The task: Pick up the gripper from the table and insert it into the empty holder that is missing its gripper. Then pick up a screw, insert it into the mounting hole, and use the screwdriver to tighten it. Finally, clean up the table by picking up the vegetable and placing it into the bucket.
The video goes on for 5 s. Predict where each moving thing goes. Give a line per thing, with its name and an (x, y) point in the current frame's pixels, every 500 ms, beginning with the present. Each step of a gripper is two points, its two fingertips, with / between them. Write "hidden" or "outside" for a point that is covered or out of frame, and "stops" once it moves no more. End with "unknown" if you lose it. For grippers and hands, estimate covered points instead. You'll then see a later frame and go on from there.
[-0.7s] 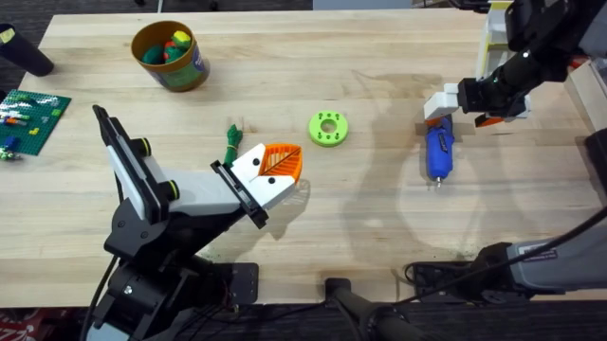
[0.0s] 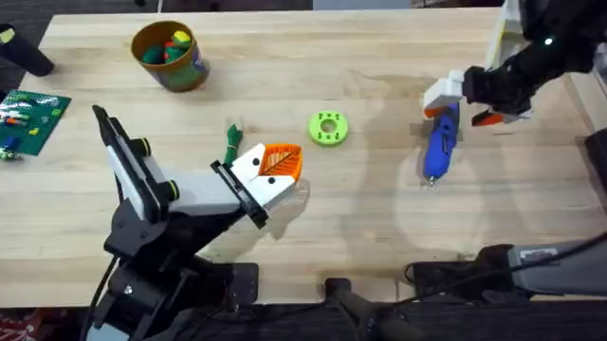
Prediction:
blue electric screwdriver: (442, 141) (442, 141) (442, 141) (442, 141) (442, 141) (442, 141) (441, 141) (440, 138) (448, 108) (447, 51) (404, 4)
right gripper: (428, 117)/(473, 124) (426, 115)/(472, 127) (425, 113)/(471, 130) (420, 128)/(464, 143) (415, 129)/(463, 140) (419, 128)/(460, 137) (425, 126)/(456, 134) (428, 121)/(453, 129) (439, 85)/(464, 94) (455, 40)/(482, 48) outside

